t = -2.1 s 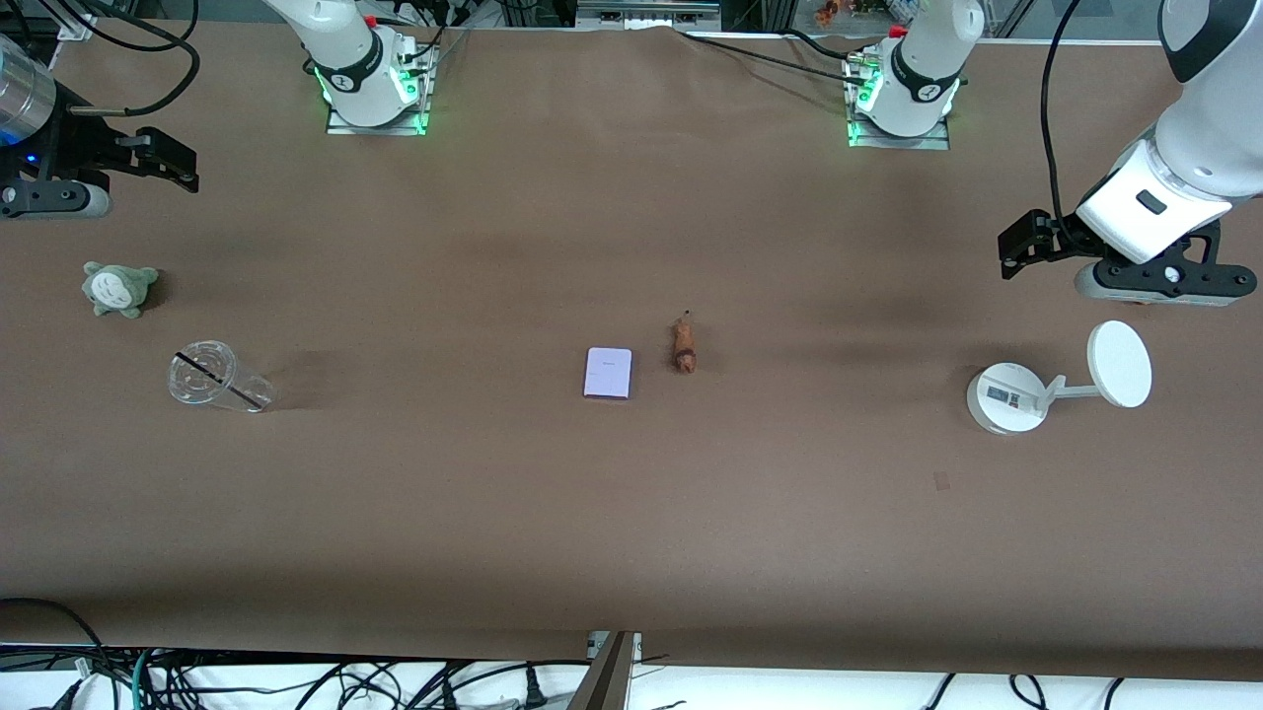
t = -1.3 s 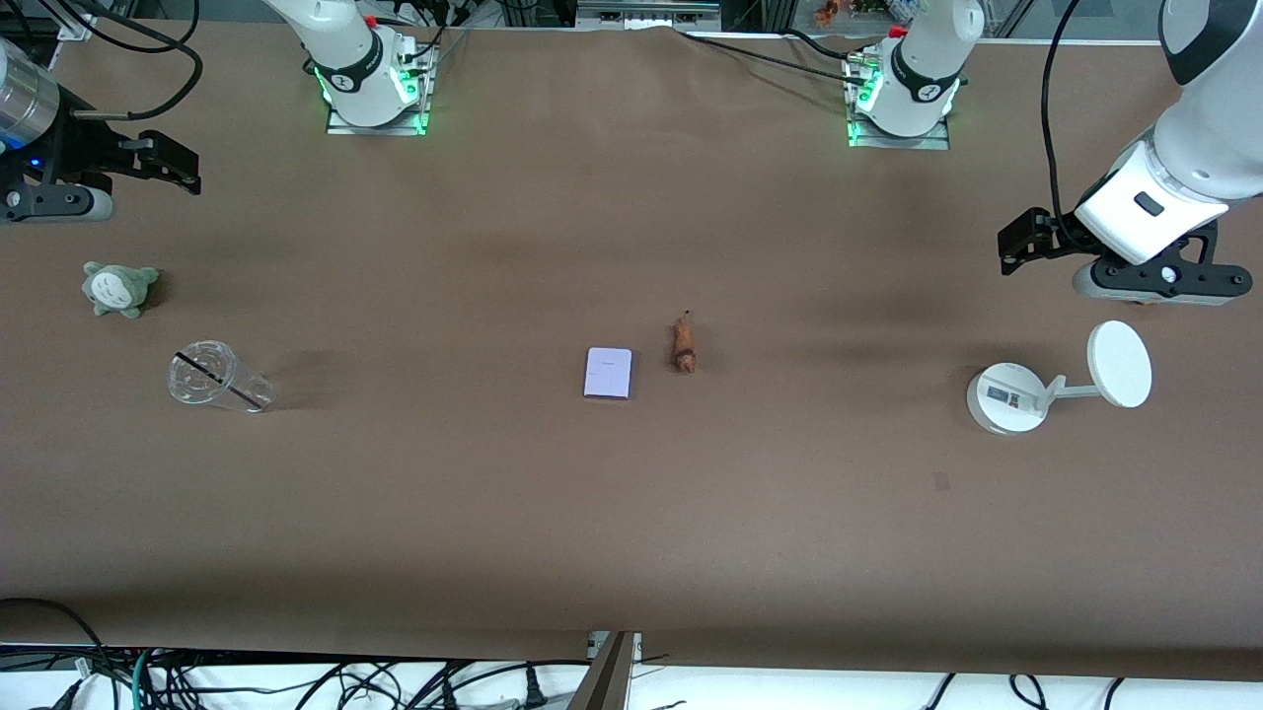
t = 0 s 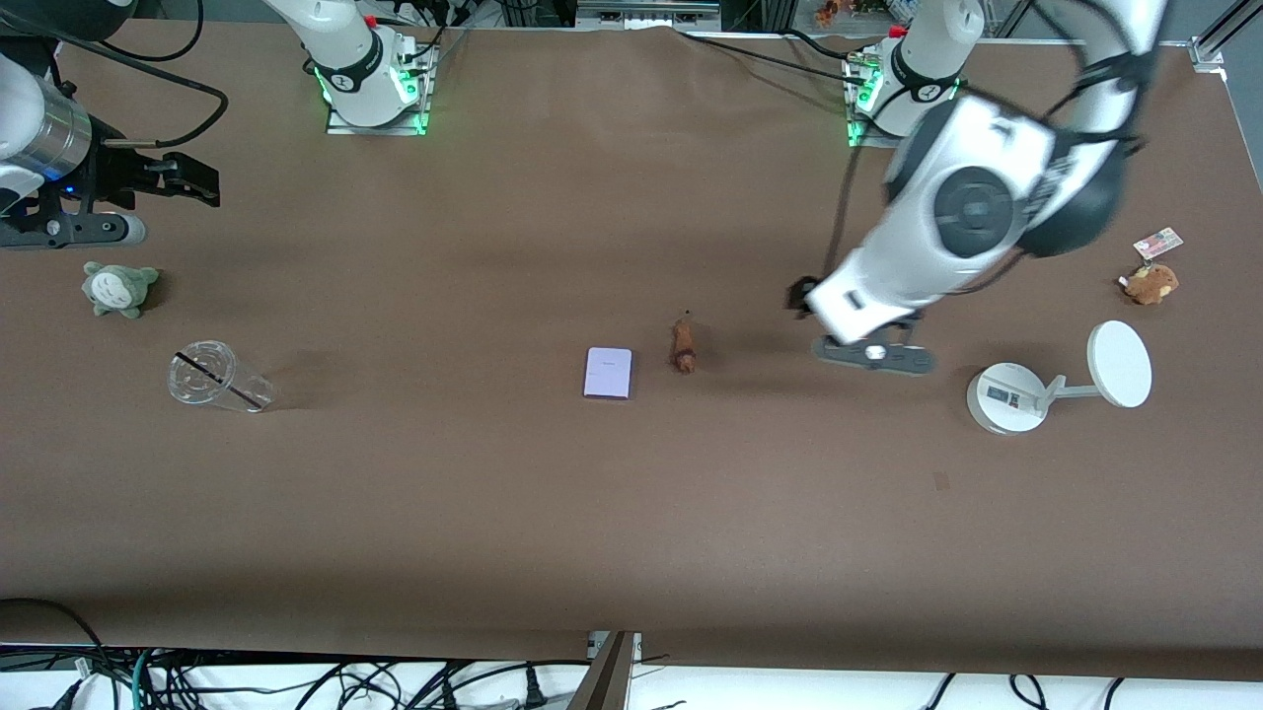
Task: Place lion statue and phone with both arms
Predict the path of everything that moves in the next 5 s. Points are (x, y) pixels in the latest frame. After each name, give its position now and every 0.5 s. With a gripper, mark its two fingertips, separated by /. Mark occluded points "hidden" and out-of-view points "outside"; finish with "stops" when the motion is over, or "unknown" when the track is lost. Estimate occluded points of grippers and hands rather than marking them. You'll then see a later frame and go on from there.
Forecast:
robot's left gripper: (807, 311)/(871, 322) (682, 335)/(737, 344) (655, 334)/(707, 338) (659, 344)/(708, 349) (675, 353)/(696, 356) (750, 370)/(774, 371) (886, 391)/(911, 397) (941, 395)/(965, 399) (939, 401)/(961, 405) (943, 411)/(965, 415) (939, 411)/(960, 415)
robot's right gripper: (136, 202)/(213, 200) (135, 202)/(212, 200) (135, 202)/(212, 200) (135, 202)/(212, 200) (135, 202)/(212, 200) (135, 202)/(212, 200) (192, 216)/(265, 213) (321, 267)/(388, 271) (426, 315)/(485, 326) (516, 346)/(571, 356) (566, 363)/(618, 367)

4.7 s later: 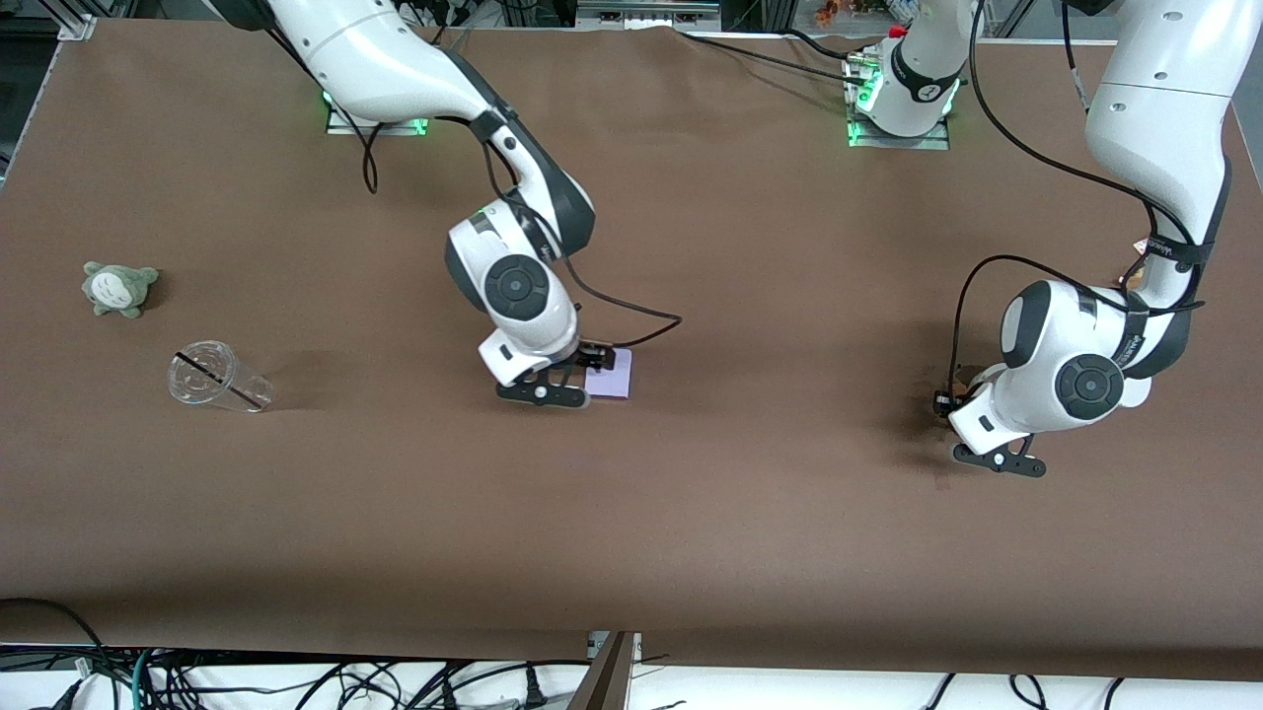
lavender folded phone: (608, 373) (608, 373) (608, 373) (608, 373) (592, 369) (528, 348) (429, 344) (357, 359) (336, 376) (314, 392) (312, 391)
robot's left gripper: (944, 411)/(965, 416) (937, 410)/(957, 415) (923, 407)/(975, 419) (959, 391)/(1025, 405) (1026, 344)/(1107, 356) (1057, 328)/(1137, 336) (1046, 290)/(1125, 297) stops
robot's right gripper: (541, 360)/(594, 367) (577, 365)/(628, 367) (580, 372)/(630, 372) (586, 377)/(630, 376) (580, 377)/(624, 377) (503, 340)/(556, 346) (392, 323)/(448, 327) (311, 342)/(365, 340) (293, 371)/(342, 367) (292, 390)/(336, 384) (285, 395)/(336, 387)

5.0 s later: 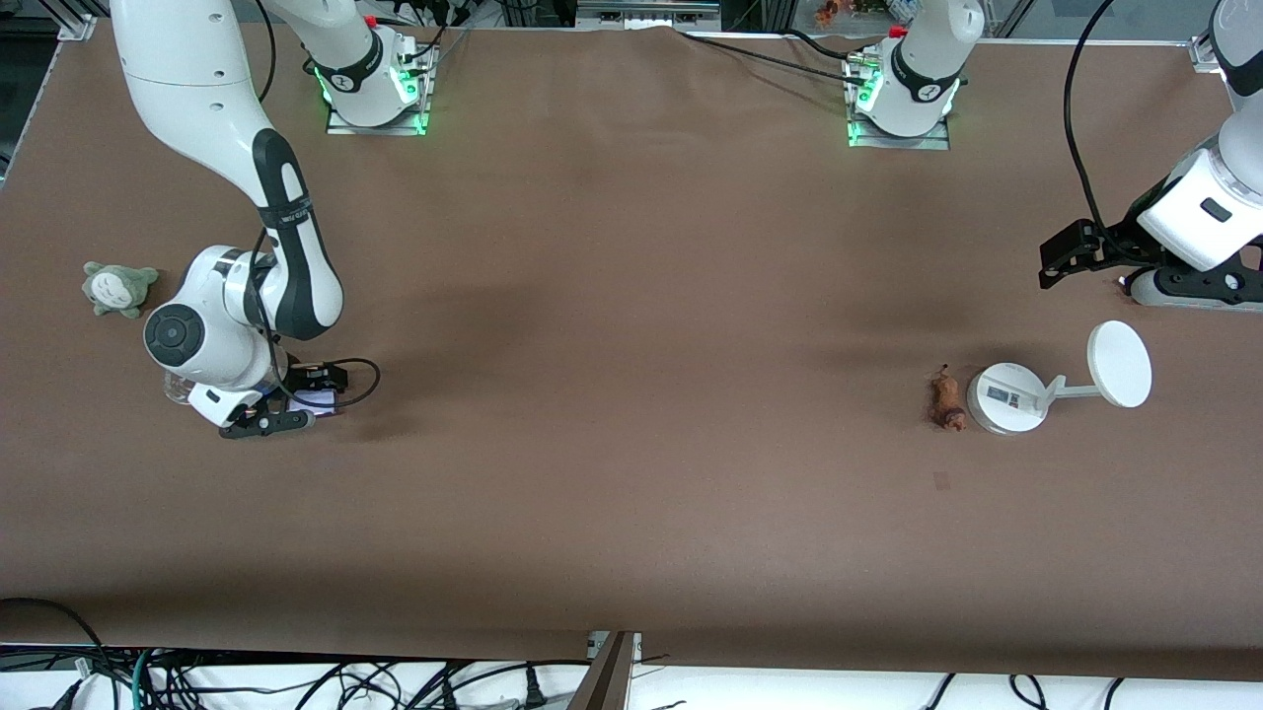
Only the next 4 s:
robot's right gripper: (285, 394)/(336, 387) (288, 391)/(340, 383) (293, 347)/(347, 343) (220, 250)/(288, 247) (158, 223)/(234, 224) (155, 223)/(231, 225) (139, 224)/(213, 225) (106, 191)/(181, 194) (103, 176)/(177, 179)

